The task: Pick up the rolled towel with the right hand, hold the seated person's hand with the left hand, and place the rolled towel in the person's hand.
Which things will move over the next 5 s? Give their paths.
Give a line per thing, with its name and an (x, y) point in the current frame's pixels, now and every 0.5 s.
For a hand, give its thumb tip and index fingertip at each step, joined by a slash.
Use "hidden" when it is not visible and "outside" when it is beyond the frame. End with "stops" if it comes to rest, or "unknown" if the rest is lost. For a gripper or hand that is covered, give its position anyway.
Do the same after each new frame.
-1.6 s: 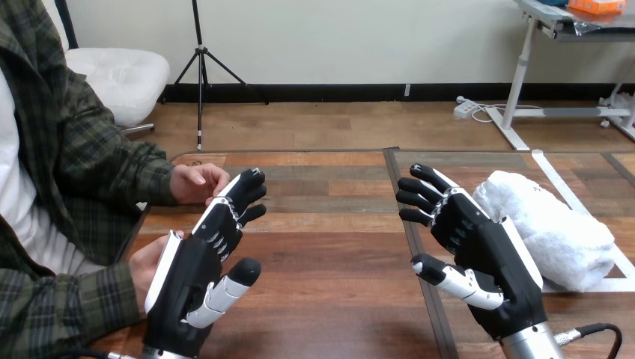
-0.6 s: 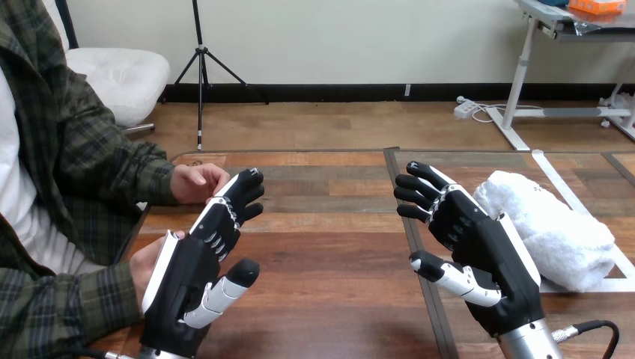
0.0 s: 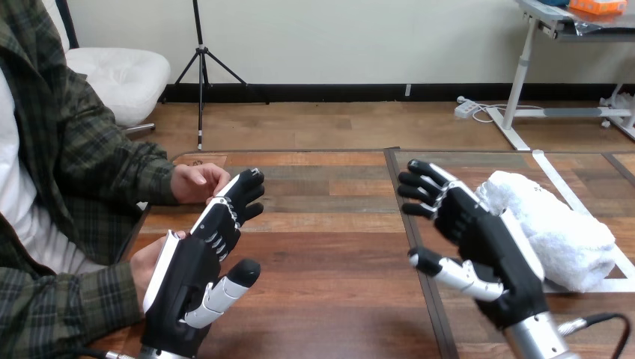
rolled white towel: (542, 229) (542, 229) (542, 229) (542, 229) (542, 229) (542, 229) (542, 229) (542, 229) (543, 231) (539, 232) (522, 229)
left robot hand: (253, 265)/(259, 173) (256, 264)/(261, 172) (259, 263)/(263, 172) (263, 262)/(265, 172) (266, 262)/(267, 172) (268, 263)/(269, 172) (270, 264)/(270, 174) (273, 268)/(272, 176) (272, 272)/(275, 175) (266, 276)/(274, 162) (256, 288)/(265, 159)
right robot hand: (412, 256)/(411, 165) (433, 217)/(449, 134) (455, 177)/(487, 103) (469, 150)/(519, 79) (480, 130)/(543, 61) (484, 135)/(545, 72) (484, 156)/(540, 102) (488, 195)/(541, 152) (500, 230)/(553, 192) (498, 230)/(553, 195) (479, 228)/(534, 192)

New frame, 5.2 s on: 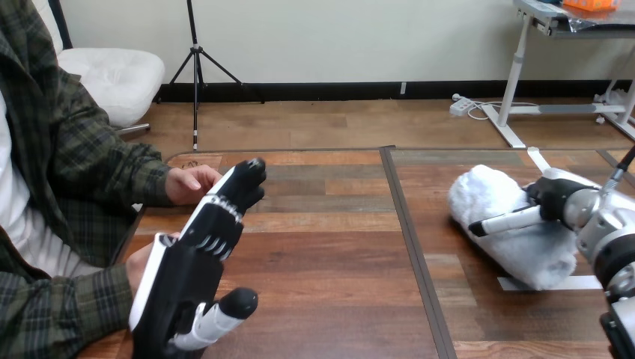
rolled white towel: (513, 227) (512, 227) (514, 229) (508, 235) (497, 241) (471, 246) (437, 252) (419, 258) (414, 271) (411, 284) (409, 290)
left robot hand: (251, 295)/(260, 162) (242, 308)/(253, 171) (244, 308)/(256, 170) (250, 308)/(259, 167) (257, 308)/(262, 167) (270, 303)/(268, 171) (278, 307)/(263, 177) (274, 308)/(249, 184) (270, 312)/(242, 198) (264, 319)/(233, 214) (244, 332)/(213, 227)
right robot hand: (470, 229)/(525, 190) (465, 235)/(522, 193) (474, 245)/(528, 198) (481, 258)/(522, 199) (471, 262)/(507, 201) (443, 263)/(475, 208) (413, 269)/(443, 213) (400, 275)/(425, 217) (396, 290)/(418, 229) (393, 306)/(415, 243) (391, 315)/(413, 250)

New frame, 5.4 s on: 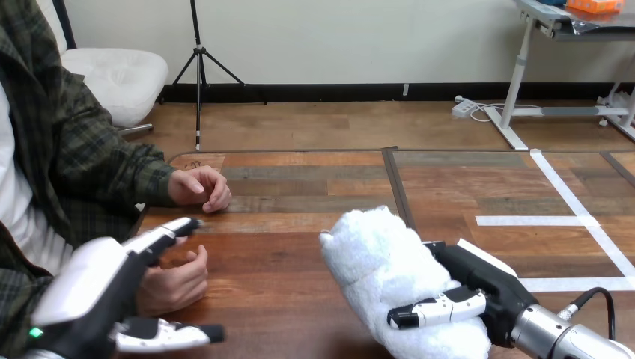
rolled white towel: (405, 290) (406, 267) (416, 241) (421, 233) (421, 234) (431, 227) (449, 220) (470, 215) (474, 218) (482, 216) (490, 213)
left robot hand: (223, 333)/(198, 223) (184, 311)/(168, 199) (171, 277)/(154, 152) (165, 262)/(152, 129) (152, 272)/(136, 148) (146, 286)/(131, 175) (144, 300)/(135, 197) (142, 316)/(136, 219) (143, 321)/(137, 228) (141, 323)/(137, 233) (139, 325)/(138, 238)
right robot hand: (389, 318)/(409, 249) (391, 297)/(416, 221) (399, 273)/(428, 190) (404, 267)/(433, 180) (405, 268)/(434, 181) (415, 263)/(446, 175) (437, 261)/(470, 165) (461, 266)/(496, 155) (466, 273)/(503, 152) (475, 269)/(511, 154) (483, 265)/(519, 157)
human hand (nearer; person's right) on the left: (188, 237)/(202, 246) (194, 240)/(207, 246) (196, 242)/(207, 247) (195, 243)/(206, 247) (197, 243)/(207, 247) (199, 244)/(209, 247) (203, 244)/(212, 246) (207, 244)/(215, 245) (216, 233)/(221, 230) (215, 226)/(221, 224) (214, 218)/(220, 217)

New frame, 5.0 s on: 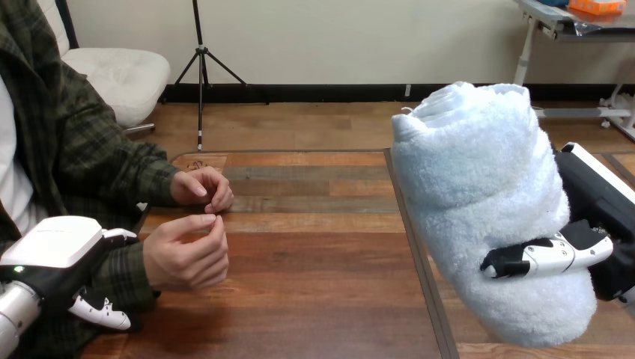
rolled white towel: (490, 213) (491, 213) (493, 212) (486, 211) (480, 210) (462, 204) (442, 196) (423, 193) (403, 191) (385, 186) (382, 172)
left robot hand: (139, 325)/(138, 238) (137, 322)/(135, 240) (134, 315)/(129, 241) (143, 301)/(131, 228) (152, 287)/(133, 215) (171, 277)/(149, 204) (193, 268)/(169, 194) (217, 262)/(192, 186) (244, 259)/(219, 183) (272, 256)/(246, 178) (295, 255)/(266, 173)
right robot hand: (483, 265)/(519, 157) (484, 265)/(520, 156) (486, 265)/(522, 155) (476, 259)/(515, 153) (466, 254)/(507, 152) (448, 245)/(488, 149) (429, 235)/(466, 145) (408, 228)/(443, 144) (389, 224)/(423, 146) (371, 220)/(405, 142) (368, 211)/(403, 130)
human hand (nearer; person's right) on the left: (214, 218)/(220, 217) (212, 217)/(218, 216) (212, 211)/(219, 211) (211, 195)/(222, 199) (210, 178)/(225, 186) (220, 166)/(248, 183) (233, 155)/(276, 181) (268, 144)/(308, 187) (307, 146)/(338, 188) (321, 146)/(369, 170) (323, 139)/(388, 139)
human hand (farther; person's left) on the right: (205, 193)/(214, 205) (205, 194)/(215, 205) (205, 194)/(215, 205) (206, 195)/(216, 205) (206, 195)/(217, 204) (208, 194)/(220, 202) (209, 193)/(222, 198) (206, 188)/(222, 196) (207, 189)/(223, 194) (206, 189)/(222, 195) outside

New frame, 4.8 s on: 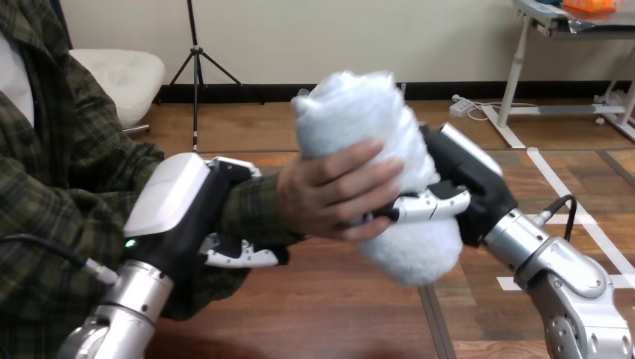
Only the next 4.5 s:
rolled white towel: (378, 178) (387, 163) (377, 169) (368, 175) (365, 178) (347, 181) (328, 184) (308, 186) (291, 181) (277, 175)
left robot hand: (288, 256)/(260, 175) (306, 255)/(276, 171) (305, 258)/(274, 173) (301, 262)/(270, 177) (299, 263)/(268, 177) (286, 262)/(254, 170) (273, 262)/(241, 164) (259, 260)/(223, 156) (247, 238)/(199, 134) (246, 226)/(183, 108)
right robot hand: (364, 214)/(398, 136) (375, 205)/(410, 122) (364, 209)/(401, 127) (358, 212)/(391, 137) (357, 213)/(388, 139) (367, 206)/(374, 138) (377, 199)/(360, 137) (393, 193)/(348, 135) (424, 190)/(378, 132) (427, 212)/(377, 152)
human hand (nearer; person's right) on the left: (319, 141)/(381, 146) (327, 137)/(399, 128) (319, 139)/(384, 137) (311, 143)/(374, 141) (308, 144)/(371, 143) (289, 153)/(348, 148) (270, 162)/(326, 154) (248, 167)/(303, 157) (228, 167)/(297, 152) (221, 167)/(303, 165)

